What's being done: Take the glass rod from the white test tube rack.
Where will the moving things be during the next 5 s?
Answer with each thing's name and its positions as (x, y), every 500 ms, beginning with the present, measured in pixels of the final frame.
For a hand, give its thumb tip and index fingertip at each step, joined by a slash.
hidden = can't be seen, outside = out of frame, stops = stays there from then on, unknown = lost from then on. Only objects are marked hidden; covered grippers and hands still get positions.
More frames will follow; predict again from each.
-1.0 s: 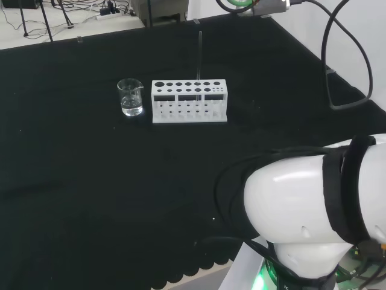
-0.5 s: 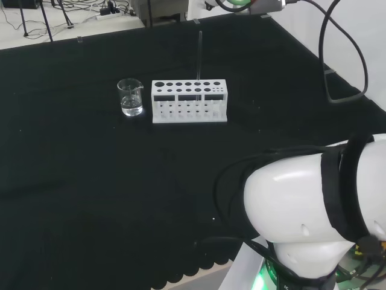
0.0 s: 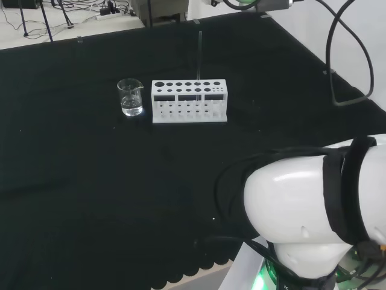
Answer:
white five-fingered robot hand: (213, 3)/(208, 0) (210, 4)/(206, 0) (204, 3)/(200, 0) (198, 6)/(195, 0) (194, 17)/(192, 4) (189, 34)/(190, 13) (191, 42)/(192, 20) (192, 44)/(195, 26) (193, 45)/(195, 33) (195, 46)/(194, 38) (195, 45)/(194, 37)

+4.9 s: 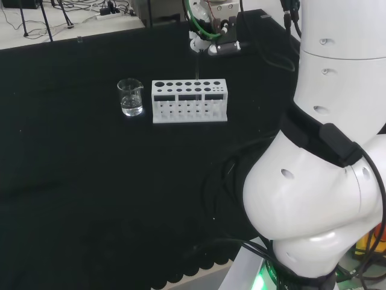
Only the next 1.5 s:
clear glass rod: (197, 68) (197, 58) (195, 42) (191, 30)
white five-fingered robot hand: (195, 47)/(194, 39) (195, 37)/(194, 29) (193, 20)/(191, 13) (190, 6)/(188, 3)

